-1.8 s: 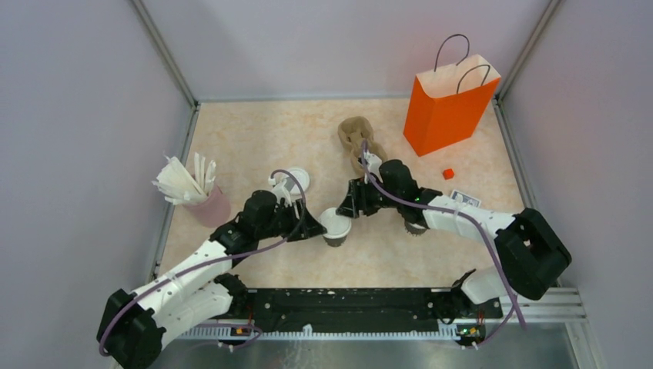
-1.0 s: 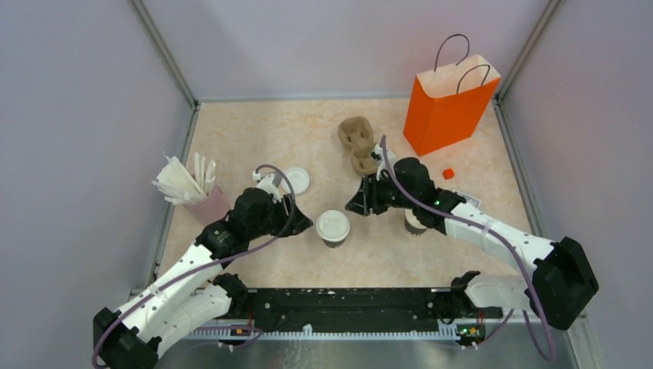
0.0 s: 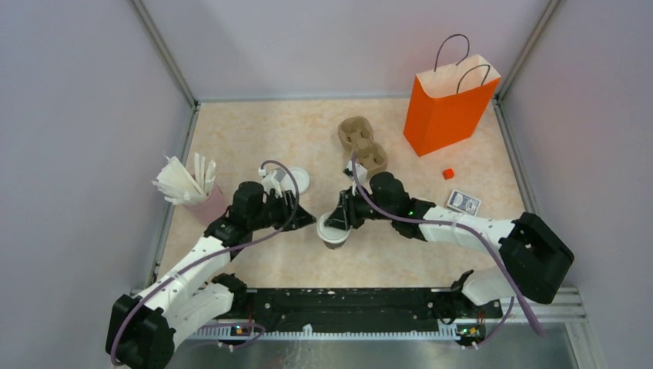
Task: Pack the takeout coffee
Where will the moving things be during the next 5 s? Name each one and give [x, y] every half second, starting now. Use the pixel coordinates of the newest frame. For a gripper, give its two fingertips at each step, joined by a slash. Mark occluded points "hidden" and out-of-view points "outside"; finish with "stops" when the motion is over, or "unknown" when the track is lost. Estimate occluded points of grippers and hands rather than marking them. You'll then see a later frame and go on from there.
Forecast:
robot's left gripper: [309, 220]/[315, 219] [313, 223]/[319, 222] [311, 220]/[316, 219] [315, 218]/[319, 217] [299, 216]/[313, 213] [307, 214]/[316, 213] [314, 220]/[320, 219] [319, 222]/[323, 222] [319, 222]/[324, 221] [311, 191]/[327, 191] [298, 186]/[321, 196]
robot's right gripper: [325, 223]/[329, 220] [325, 223]/[329, 220] [326, 224]/[330, 220] [328, 223]/[332, 219] [325, 221]/[331, 217] [335, 216]/[343, 212] [339, 219]/[346, 216] [340, 219]/[346, 217] [342, 219]/[347, 218] [339, 207]/[350, 204] [361, 168]/[387, 162]

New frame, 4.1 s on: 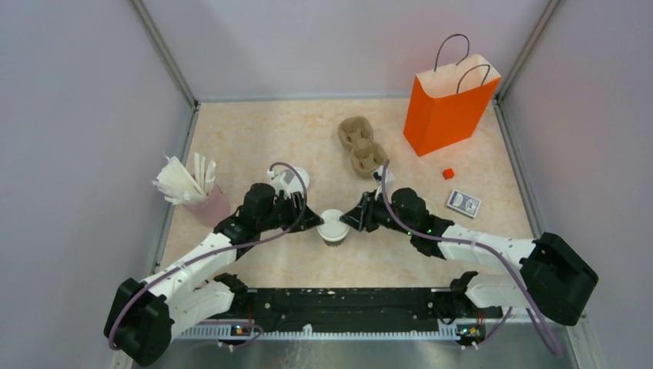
orange paper bag: [449, 106] [449, 106] [449, 106] [449, 106] [449, 106] [449, 106] [449, 106] [449, 106] [449, 106] [449, 107] [437, 122]
robot's left gripper: [315, 222]/[323, 221] [309, 186]/[329, 188] [296, 190]/[319, 201] [283, 201]/[307, 212] [276, 198]/[302, 207] [274, 195]/[301, 201] [286, 198]/[313, 199] [293, 204]/[318, 205] [293, 204]/[318, 205] [298, 199]/[323, 202] [297, 195]/[322, 199]
robot's right gripper: [341, 218]/[346, 216] [339, 199]/[353, 194] [363, 162]/[389, 155] [354, 142]/[371, 136] [354, 126]/[370, 121] [356, 130]/[373, 124] [422, 18]/[446, 18] [414, 75]/[432, 70] [411, 87]/[426, 81] [416, 92]/[419, 90] [420, 107]/[420, 107]

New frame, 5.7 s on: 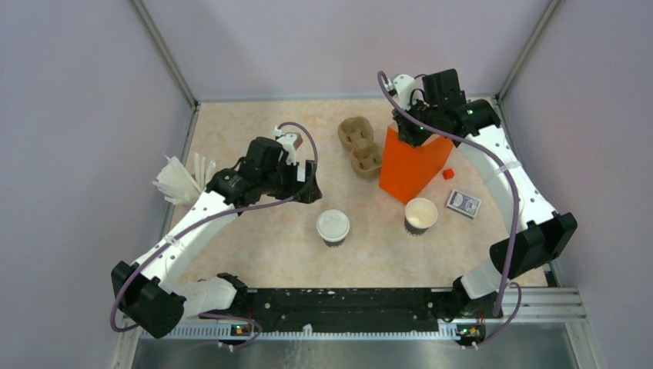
orange paper bag: [414, 159] [408, 170] [393, 184] [393, 187] [395, 185] [396, 183] [397, 181] [398, 179] [394, 151] [341, 100] [297, 94]
robot's left gripper: [295, 191]/[320, 195] [293, 190]/[319, 194] [294, 191]/[320, 194] [296, 187]/[322, 188] [318, 160]/[337, 158] [307, 170]/[329, 166] [342, 124]/[364, 133] [372, 145]/[391, 156] [381, 123]/[381, 123] [318, 91]/[318, 91] [271, 86]/[271, 86]
robot's right gripper: [399, 138]/[400, 138] [398, 155]/[399, 154] [375, 166]/[375, 165] [370, 179]/[378, 169] [369, 125]/[380, 122] [350, 78]/[364, 76] [372, 91]/[389, 90] [425, 69]/[445, 73] [406, 99]/[429, 101] [392, 130]/[412, 124] [333, 217]/[352, 192]

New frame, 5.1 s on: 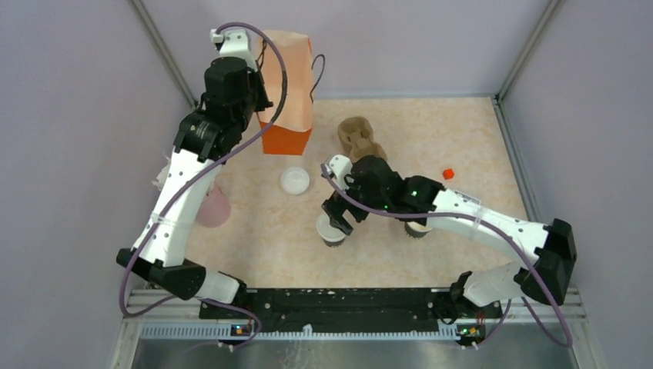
orange paper bag: [285, 93] [276, 106] [276, 108] [278, 111] [284, 111] [297, 138] [309, 163] [297, 160] [292, 163] [290, 167] [290, 170]
coffee cup with white lid: [333, 227] [333, 227] [333, 227] [337, 224] [362, 209] [386, 195] [408, 182] stops
robot's left gripper: [261, 87]/[261, 87] [251, 98]/[251, 98] [252, 99]/[252, 99] [254, 102]/[254, 102] [261, 104]/[261, 104] [288, 128]/[288, 128] [291, 147]/[291, 147] [275, 145]/[275, 145] [267, 154]/[267, 154] [268, 156]/[268, 156] [267, 160]/[267, 160]
robot's right gripper: [331, 223]/[348, 197] [325, 234]/[337, 207] [326, 235]/[338, 208] [326, 232]/[337, 208] [353, 214]/[369, 196] [392, 181]/[414, 173] [398, 172]/[427, 167] [394, 149]/[420, 146] [370, 139]/[385, 137] [352, 134]/[364, 131] [356, 143]/[367, 141]

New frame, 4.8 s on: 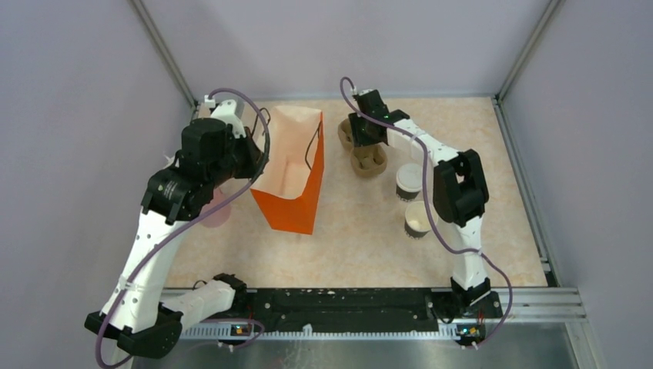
orange paper bag: [290, 168] [291, 173] [291, 179] [303, 182] [315, 187] [328, 195] [316, 195] [317, 202] [346, 197] [344, 202] [336, 201]
brown cardboard cup carrier: [362, 146] [362, 146] [361, 145] [367, 125] [404, 99] [408, 98] [391, 85] [391, 86] [403, 94] [400, 100] [398, 100]
robot's left gripper: [267, 157]/[267, 157] [268, 161]/[268, 161] [270, 166]/[270, 166] [279, 168]/[279, 168] [296, 173]/[296, 173] [305, 185]/[313, 181] [294, 171]/[319, 165] [305, 178]/[312, 177] [336, 158]/[341, 156] [320, 173]/[337, 169] [319, 175]/[339, 171]
robot's right gripper: [355, 144]/[367, 141] [356, 145]/[366, 143] [357, 143]/[364, 141] [358, 130]/[366, 129] [403, 98]/[412, 98] [407, 101]/[417, 101] [388, 83]/[398, 83] [386, 86]/[396, 87] [398, 92]/[408, 91] [396, 100]/[407, 98] [393, 100]/[404, 99]

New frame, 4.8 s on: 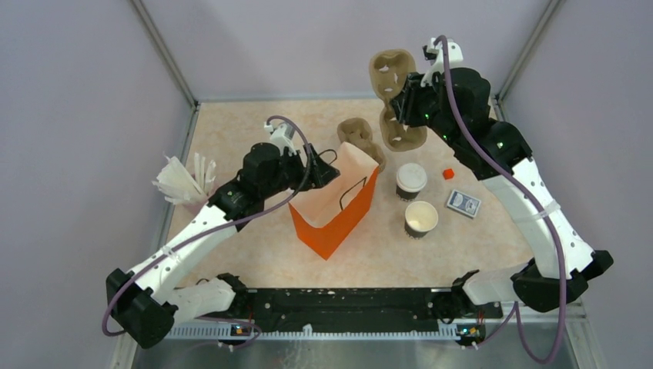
orange paper bag: [335, 201] [339, 201] [342, 203] [343, 207] [345, 211] [344, 220] [342, 229] stops
robot's left gripper: [320, 174]/[339, 172] [318, 170]/[339, 167] [317, 177]/[339, 173] [322, 190]/[341, 187] [322, 194]/[343, 196] [324, 192]/[342, 202] [325, 195]/[338, 213] [323, 202]/[333, 223] [321, 200]/[330, 225] [317, 192]/[327, 220] [316, 200]/[319, 206]

